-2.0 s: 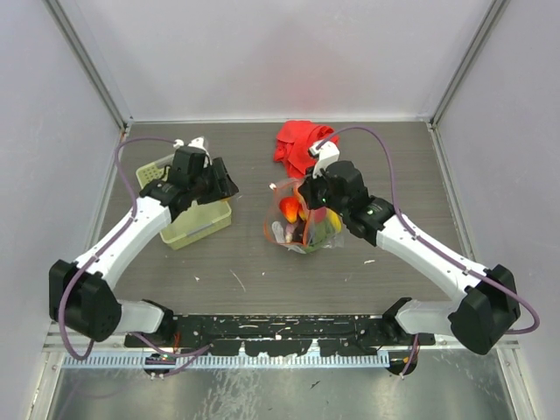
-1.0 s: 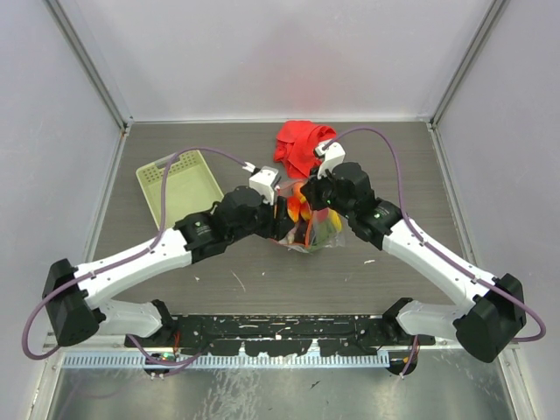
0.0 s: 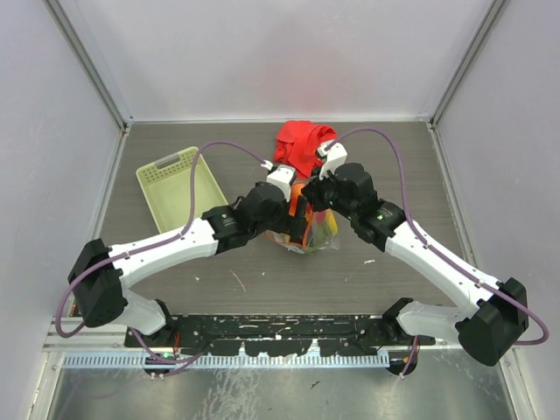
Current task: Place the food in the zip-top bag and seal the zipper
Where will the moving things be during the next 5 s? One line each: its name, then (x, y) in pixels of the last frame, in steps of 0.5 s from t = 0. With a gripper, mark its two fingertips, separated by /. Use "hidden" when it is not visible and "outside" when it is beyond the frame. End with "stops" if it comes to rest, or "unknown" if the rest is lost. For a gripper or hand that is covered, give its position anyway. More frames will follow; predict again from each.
clear zip-top bag with orange zipper: (303, 220) (303, 220) (301, 220) (297, 220) (288, 222) (286, 222) (284, 221) (284, 221) (283, 221) (286, 223) (290, 225)
robot's left gripper: (278, 211)/(305, 221) (259, 209)/(287, 215) (264, 229)/(275, 230) (272, 234)/(273, 234) (276, 230)/(277, 230) (271, 226)/(272, 226) (268, 222)/(269, 222) (269, 221)/(269, 221) (269, 219)/(270, 219) (240, 203)/(254, 198) (228, 215)/(243, 210)
robot's right gripper: (303, 190)/(303, 190) (303, 190)/(303, 190) (303, 190)/(303, 190) (303, 190)/(303, 190) (305, 190)/(305, 190) (300, 187)/(308, 184) (304, 213)/(326, 202) (297, 256)/(317, 240) (303, 244)/(306, 242) (315, 235)/(316, 235) (326, 231)/(326, 230)

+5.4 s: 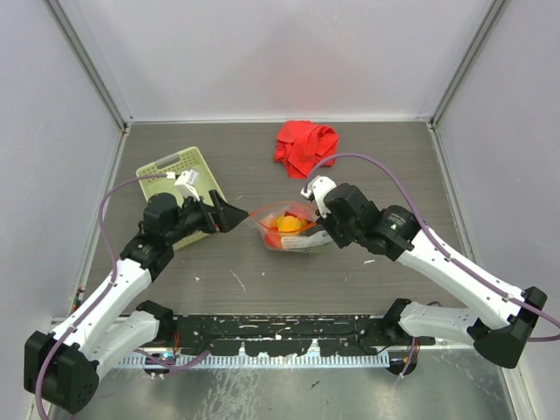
clear zip-top bag with orange zipper: (293, 227) (298, 225) (303, 224) (301, 221) (299, 217) (294, 221) (295, 224) (296, 225) (296, 224) (293, 224) (287, 225)
round yellow-orange fruit: (290, 225) (293, 223) (295, 221) (288, 217) (280, 213) (276, 217) (276, 218) (278, 219) (279, 219) (277, 218) (269, 216)
robot's left gripper: (227, 212)/(246, 212) (230, 219)/(247, 227) (244, 205)/(258, 218) (260, 208)/(262, 212) (255, 208)/(255, 209) (252, 211)/(252, 211) (251, 213)/(251, 213) (251, 214)/(251, 214) (250, 207)/(256, 218) (258, 212)/(258, 213) (252, 209)/(253, 209)
robot's right gripper: (333, 229)/(334, 229) (336, 224)/(336, 224) (338, 222)/(338, 222) (338, 219)/(338, 219) (327, 199)/(327, 199) (339, 212)/(340, 212) stops

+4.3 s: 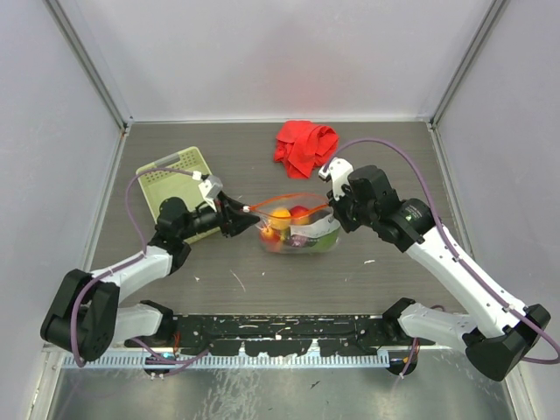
clear zip-top bag with orange zipper: (296, 224) (290, 224) (284, 225) (280, 227) (279, 229) (279, 230) (278, 231) (278, 231) (280, 232) stops
round yellow-orange fruit: (280, 219) (273, 217) (265, 215) (263, 216) (261, 218) (260, 220) (261, 222) (261, 223) (262, 224) (265, 224) (269, 225)
robot's left gripper: (255, 210)/(258, 216) (253, 210)/(254, 211) (251, 205)/(252, 206) (250, 206)/(251, 206) (251, 209)/(252, 209) (252, 209)/(252, 209) (252, 209)/(252, 210) (254, 205)/(257, 210) (258, 210)/(259, 210) (255, 208)/(255, 209) (256, 205)/(261, 217)
robot's right gripper: (335, 215)/(336, 215) (340, 215)/(340, 215) (326, 216)/(338, 206) (280, 220)/(293, 198) (248, 209)/(254, 193) (241, 206)/(243, 200) (248, 202)/(248, 201) (252, 204)/(252, 203) (253, 205)/(253, 204) (267, 206)/(267, 205) (266, 209)/(266, 207)

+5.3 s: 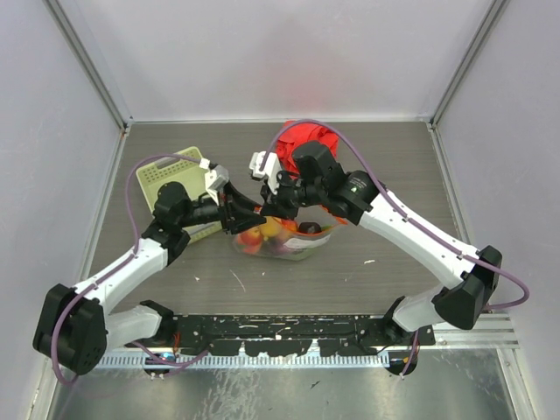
round yellow-orange fruit: (270, 226) (274, 230) (278, 234) (278, 235) (278, 237) (277, 238) (277, 239) (277, 240) (276, 236) (275, 233) (274, 229)
robot's left gripper: (264, 209)/(266, 219) (268, 216)/(268, 216) (268, 216)/(268, 217) (274, 219)/(275, 226) (276, 222)/(276, 229) (276, 226)/(276, 227) (275, 228)/(275, 229) (274, 227)/(274, 227) (274, 222)/(274, 223) (272, 216)/(272, 217) (267, 209)/(267, 209)
robot's right gripper: (261, 211)/(262, 210) (266, 211)/(266, 209) (275, 213)/(275, 211) (270, 217)/(270, 216) (270, 219)/(270, 217) (271, 220)/(271, 218) (269, 220)/(271, 213) (267, 221)/(269, 216) (270, 217)/(270, 216) (277, 215)/(277, 214) (291, 218)/(292, 217)

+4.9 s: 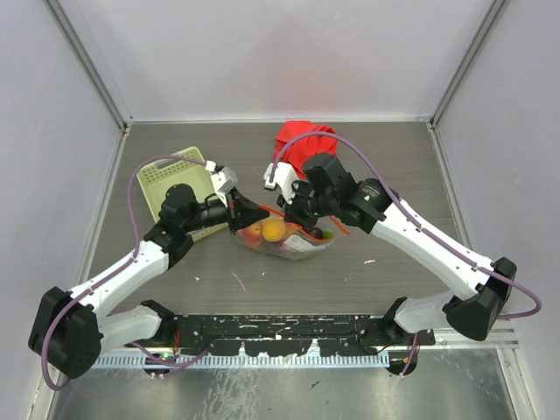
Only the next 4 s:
clear zip-top bag with orange zipper: (289, 233) (287, 230) (283, 223) (284, 214) (294, 188) (300, 195) (298, 213) (294, 228) (293, 235)
round yellow-orange fruit: (274, 230) (272, 226) (269, 218) (271, 209) (281, 185) (284, 199) (281, 221) (277, 236) (275, 242)
robot's left gripper: (268, 211)/(268, 211) (261, 202)/(261, 203) (254, 191)/(255, 191) (251, 177)/(251, 178) (260, 158)/(260, 158) (266, 180)/(266, 181) (254, 225)/(255, 225) (227, 242)/(244, 242) (175, 218)/(205, 218)
robot's right gripper: (287, 217)/(287, 216) (305, 222)/(306, 221) (317, 225)/(318, 224) (331, 225)/(332, 223) (346, 190)/(347, 189) (337, 195)/(339, 194) (332, 236)/(333, 235) (327, 248)/(341, 243) (372, 212)/(407, 212)

